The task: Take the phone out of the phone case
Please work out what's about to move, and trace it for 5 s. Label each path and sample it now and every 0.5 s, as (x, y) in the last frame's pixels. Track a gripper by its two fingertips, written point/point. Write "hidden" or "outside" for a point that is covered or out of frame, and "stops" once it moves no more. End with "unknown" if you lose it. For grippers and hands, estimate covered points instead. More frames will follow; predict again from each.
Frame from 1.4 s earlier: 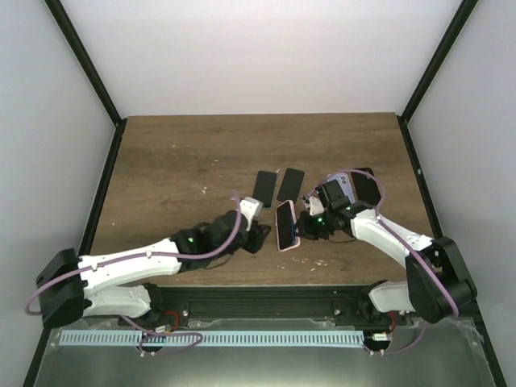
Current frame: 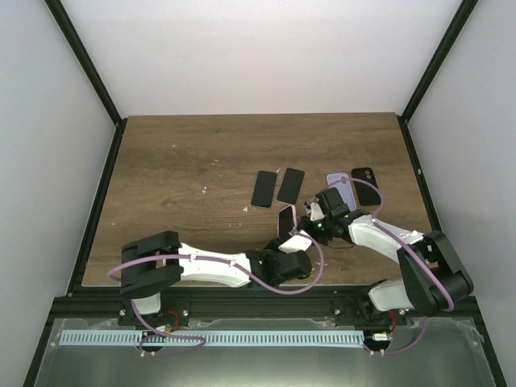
dark phone with blue edges: (286, 225) (284, 224) (280, 223) (281, 222) (266, 206) (240, 190) (232, 186) (236, 185) (235, 191) stops
pink phone case: (288, 225) (285, 224) (281, 223) (282, 222) (288, 221) (313, 179) (320, 176) (319, 176) (323, 174) (325, 163) (332, 170)
robot's left gripper: (287, 239)/(295, 247) (284, 235)/(293, 243) (276, 231)/(283, 238) (280, 233)/(280, 233) (261, 218)/(262, 219) (239, 201)/(240, 202) (234, 192)/(234, 192) (237, 191)/(239, 194) (231, 193)/(242, 202) (223, 165)/(248, 177) (190, 190)/(215, 199)
robot's right gripper: (291, 236)/(292, 237) (288, 236)/(289, 237) (284, 233)/(285, 234) (284, 231)/(285, 232) (292, 231)/(294, 231) (315, 187)/(316, 187) (324, 185)/(325, 185) (323, 185)/(324, 185) (326, 183)/(328, 184) (332, 161)/(334, 161) (331, 185)/(332, 185)

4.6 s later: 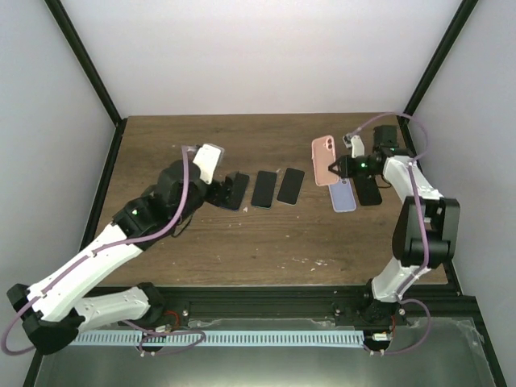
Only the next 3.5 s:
pink phone case: (325, 160) (335, 174) (335, 175) (331, 185) (328, 197) stops
lavender phone case: (341, 192) (348, 191) (355, 190) stops
black phone case: (366, 186) (369, 186) (376, 185) stops
robot's left gripper: (212, 163)/(238, 174) (188, 188)/(213, 196) (187, 186)/(212, 194) (186, 186)/(211, 194) (184, 186)/(210, 193) (175, 184)/(204, 190) (156, 178)/(186, 178) unknown
robot's right gripper: (330, 169)/(331, 169) (336, 186)/(338, 186) (345, 180)/(347, 180) (332, 199)/(334, 200) (335, 187)/(346, 186) (343, 154)/(373, 144) (358, 143)/(391, 142) unknown

